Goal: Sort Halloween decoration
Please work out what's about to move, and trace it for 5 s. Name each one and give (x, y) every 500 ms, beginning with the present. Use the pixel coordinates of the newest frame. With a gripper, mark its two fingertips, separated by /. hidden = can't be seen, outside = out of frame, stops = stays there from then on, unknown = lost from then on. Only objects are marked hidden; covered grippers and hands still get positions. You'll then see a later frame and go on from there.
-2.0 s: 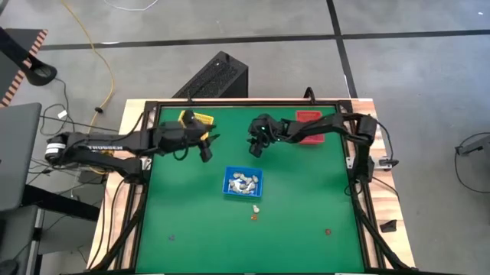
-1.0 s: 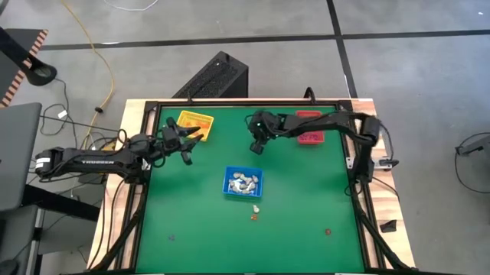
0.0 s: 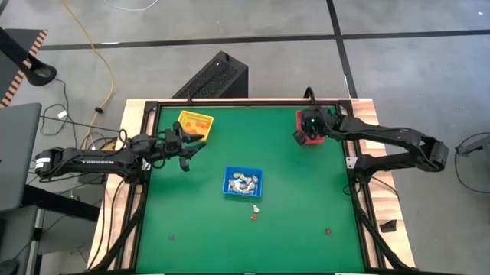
orange pumpkin decoration: (328, 231) hidden hidden hidden hidden hidden hidden hidden hidden (199, 125) hidden
robot's left gripper: (204, 136)/(205, 143) (205, 140)/(207, 147) (206, 145)/(207, 152) (207, 150)/(207, 157) (207, 150)/(207, 157) (207, 150)/(207, 157) (207, 150)/(207, 157) (207, 149)/(207, 156) (207, 147)/(207, 154) (207, 147)/(208, 153) (227, 152)/(227, 159)
robot's right gripper: (301, 124)/(304, 122) (281, 170)/(282, 165) (315, 221)/(318, 217) (326, 232)/(332, 229) (325, 236)/(333, 230) (320, 236)/(324, 234) (268, 197)/(269, 194) (220, 141)/(221, 138) (201, 124)/(203, 120) (218, 129)/(220, 122) (270, 168)/(269, 159)

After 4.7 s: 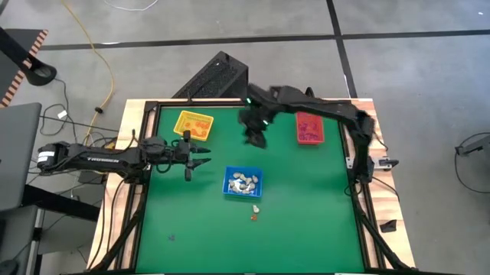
robot's left gripper: (211, 152)/(211, 158) (234, 147)/(235, 153) (239, 138)/(240, 145) (227, 162)/(228, 168) (215, 187)/(214, 194) (196, 207)/(195, 214) (179, 226)/(178, 233) (171, 231)/(168, 238) (173, 236)/(170, 244) (172, 240)/(172, 240) (220, 210)/(220, 210)
robot's right gripper: (243, 143)/(242, 135) (277, 178)/(276, 169) (287, 194)/(287, 186) (284, 197)/(283, 188) (272, 216)/(267, 206) (257, 232)/(252, 223) (251, 225)/(247, 216) (246, 231)/(243, 221) (248, 233)/(245, 223) (269, 231)/(268, 221) (300, 210)/(303, 201)

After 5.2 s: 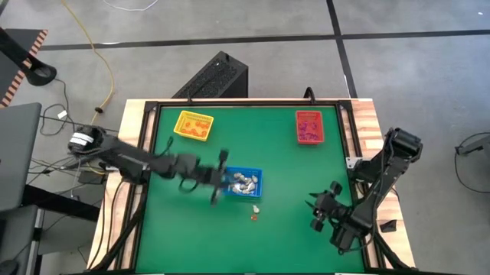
robot's left gripper: (244, 184)/(244, 184) (296, 128)/(296, 128) (307, 123)/(307, 124) (295, 120)/(296, 123) (241, 128)/(241, 130) (210, 166)/(210, 166) (192, 161)/(192, 161) stops
robot's right gripper: (305, 201)/(309, 194) (305, 197)/(309, 191) (304, 198)/(308, 191) (302, 204)/(306, 197) (270, 221)/(270, 213) (257, 227)/(256, 216) (252, 224)/(251, 212) (248, 224)/(248, 214) (244, 228)/(243, 217) stops

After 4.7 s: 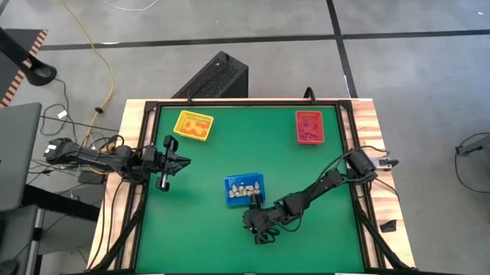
orange pumpkin decoration: hidden hidden hidden (201, 142) (194, 125) stops
robot's right gripper: (245, 228)/(244, 218) (244, 226)/(243, 220) (227, 214)/(225, 207) (199, 146)/(199, 140) (195, 126)/(197, 118) (239, 163)/(239, 154) (266, 223)/(269, 212) (258, 214)/(263, 204) (253, 209)/(259, 200) (252, 210)/(257, 201) (250, 213)/(253, 209)

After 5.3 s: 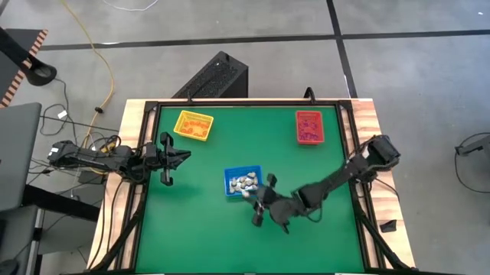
white ghost decoration: (245, 193) (242, 180) stops
robot's left gripper: (190, 153)/(190, 154) (190, 153)/(190, 154) (200, 146)/(200, 146) (204, 141)/(204, 141) (213, 134)/(213, 134) (201, 138)/(201, 138) (189, 143)/(189, 143) (191, 146)/(191, 146) stops
robot's right gripper: (243, 199)/(246, 194) (239, 186)/(243, 178) (258, 174)/(261, 164) (268, 169)/(270, 160) (274, 165)/(276, 156) (285, 149)/(285, 149) (298, 152)/(298, 152) (303, 153)/(303, 153) stops

